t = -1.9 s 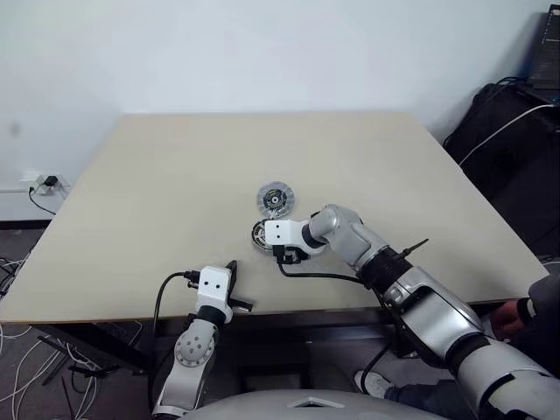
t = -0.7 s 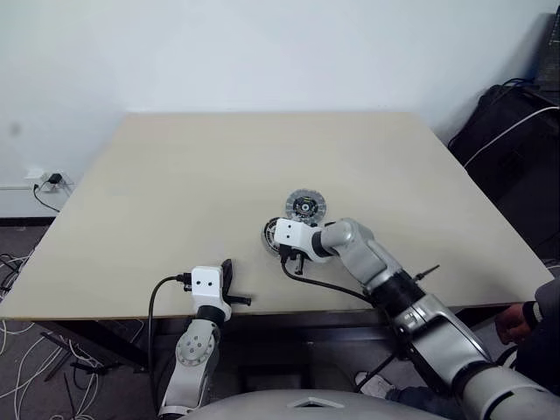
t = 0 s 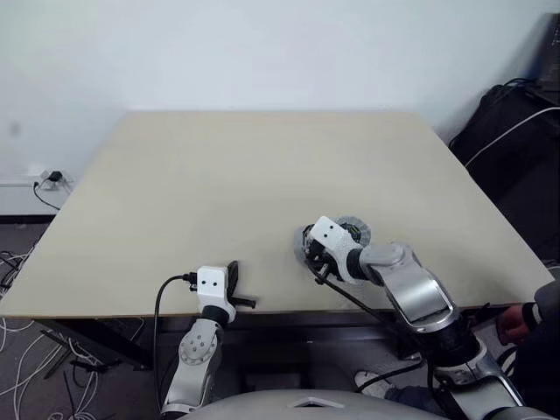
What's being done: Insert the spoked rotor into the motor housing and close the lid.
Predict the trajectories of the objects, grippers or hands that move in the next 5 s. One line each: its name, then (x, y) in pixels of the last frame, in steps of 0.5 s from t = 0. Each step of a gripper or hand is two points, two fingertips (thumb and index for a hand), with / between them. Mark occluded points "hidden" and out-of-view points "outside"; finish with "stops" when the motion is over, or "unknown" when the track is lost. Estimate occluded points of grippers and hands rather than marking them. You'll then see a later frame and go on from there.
round motor housing: (312, 244) (290, 250) (283, 249) (285, 250) (276, 246) (276, 245) (276, 244) (277, 243) (278, 243) (281, 244) (285, 247)
gray motor lid: (351, 234) (330, 229) (322, 229) (326, 233) (283, 207) (281, 206) (279, 206) (278, 205) (285, 205) (298, 210) (310, 216)
spoked rotor: (318, 240) (290, 246) (283, 245) (285, 246) (276, 242) (275, 241) (275, 240) (276, 240) (277, 240) (281, 240) (285, 244)
right gripper: (308, 249)/(325, 231) (280, 251)/(295, 236) (273, 249)/(288, 234) (226, 244)/(261, 207) (241, 240)/(266, 207) (254, 249)/(271, 215) (268, 258)/(277, 224) (279, 263)/(281, 231) (280, 256)/(283, 232) (282, 251)/(286, 233) (281, 253)/(291, 235)
human hand: (501, 328)/(504, 344) (497, 328)/(501, 344) (424, 284)/(423, 302) (337, 226)/(331, 236) (291, 195)/(283, 205) (374, 250)/(369, 261) (456, 305)/(455, 317) (530, 360)/(534, 374) outside outside (537, 385)/(541, 399)

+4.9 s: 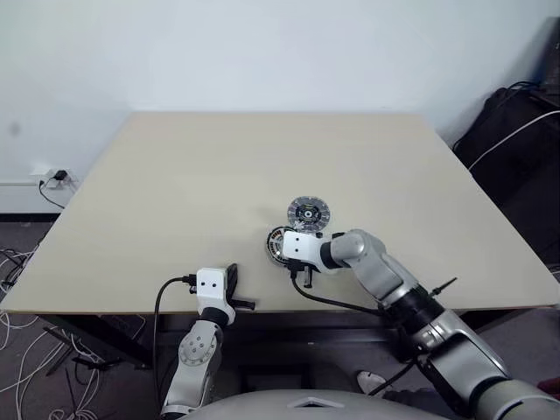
gray motor lid: (308, 214) (318, 224) (327, 233) (325, 234) (321, 235) (321, 236) (320, 236) (319, 234) (308, 232) (293, 235) (284, 244)
right gripper: (282, 253)/(291, 234) (280, 252)/(292, 235) (278, 250)/(292, 235) (263, 231)/(275, 221) (245, 211)/(255, 205) (313, 186)/(320, 183) (342, 221)/(348, 216) (324, 238)/(330, 233) (305, 239)/(311, 234) (286, 239)/(291, 234) (274, 235)/(280, 230)
human hand: (538, 384)/(543, 398) (535, 388)/(536, 403) (531, 391)/(529, 407) (530, 389)/(528, 405) (528, 386)/(525, 402) (526, 387)/(524, 404) (527, 389)/(525, 405) stops

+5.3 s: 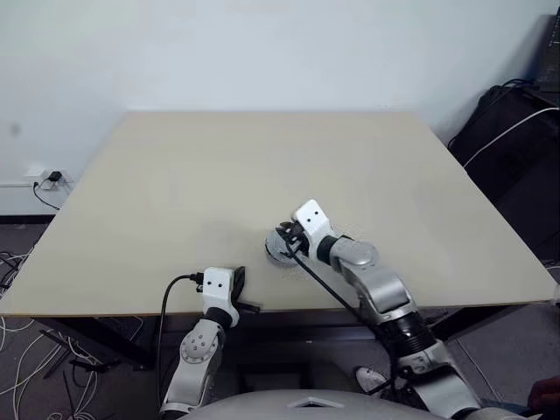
left gripper: (240, 267)/(243, 266) (239, 267)/(242, 266) (238, 268)/(241, 267) (237, 268)/(241, 267) (237, 267)/(241, 266) (237, 268)/(241, 267) (235, 258)/(239, 257) (233, 214)/(237, 214) (262, 220)/(265, 221) (273, 230)/(275, 233) (271, 235)/(274, 238)
right gripper: (276, 228)/(282, 223) (273, 242)/(288, 224) (273, 252)/(293, 227) stops

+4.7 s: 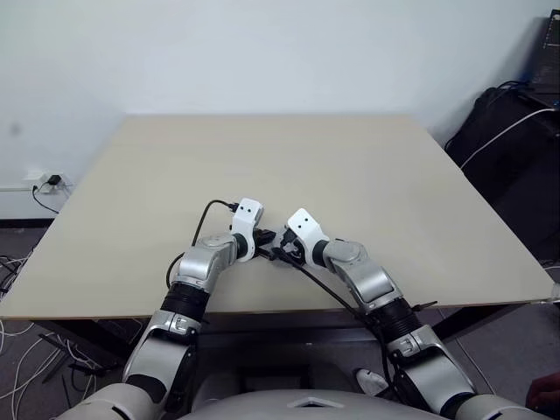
left gripper: (273, 232)/(276, 234) (270, 237)/(273, 240) (275, 238)/(278, 241) (278, 240)/(281, 242) (280, 241)/(283, 243) (279, 241)/(282, 243) (277, 241)/(280, 243) (274, 240)/(277, 242) (271, 240)/(273, 243) (267, 240)/(269, 243) (260, 240)/(262, 244)
right gripper: (271, 249)/(289, 228) (272, 249)/(290, 228) (275, 252)/(295, 229) (296, 263)/(318, 238) (302, 241)/(326, 242) (299, 241)/(316, 249) (298, 240)/(309, 255) (291, 244)/(299, 260) (293, 250)/(297, 259) (293, 249)/(296, 256) (290, 243)/(293, 252)
human hand: (529, 392)/(528, 408) (528, 393)/(526, 409) (534, 400)/(532, 415) (537, 404)/(536, 418) (537, 405)/(536, 418) (537, 405)/(536, 418) (537, 404)/(536, 418) (536, 402)/(534, 417) (540, 404)/(538, 418) stops

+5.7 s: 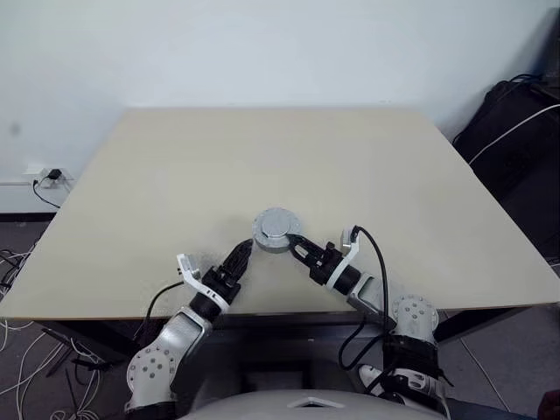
round motor housing: (276, 233) (271, 245) (264, 260) (262, 260) (259, 261) (244, 248) (231, 210) (240, 212) (237, 216) (237, 220) (237, 223)
gray motor lid: (277, 227) (271, 240) (264, 255) (262, 255) (259, 256) (244, 243) (231, 205) (240, 207) (237, 212) (237, 216) (237, 219)
left gripper: (250, 239)/(252, 244) (256, 242)/(255, 256) (259, 241)/(255, 265) (260, 244)/(255, 266) (258, 246)/(253, 267) (244, 235)/(240, 255) (231, 198)/(229, 217) (241, 195)/(238, 218) (227, 206)/(231, 226) (193, 240)/(219, 244) (175, 255)/(212, 252)
right gripper: (286, 234)/(290, 245) (281, 247)/(285, 258) (275, 262)/(280, 272) (273, 262)/(279, 272) (276, 259)/(283, 272) (283, 260)/(295, 265) (281, 249)/(309, 232) (277, 253)/(305, 235) (281, 253)/(309, 237) (293, 248)/(322, 237) (310, 244)/(343, 239)

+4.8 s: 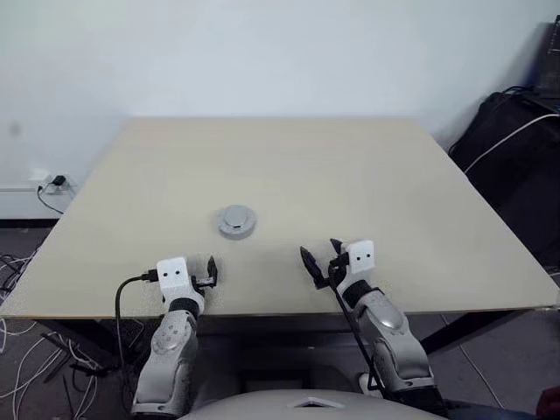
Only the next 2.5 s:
left gripper: (172, 260)/(212, 255) (176, 253)/(214, 250) stops
right gripper: (300, 246)/(330, 238) (317, 243)/(351, 240) (328, 242)/(363, 243) (335, 242)/(371, 244) stops
human hand: (539, 403)/(537, 417) (545, 393)/(540, 406) (549, 379)/(539, 390) outside outside outside

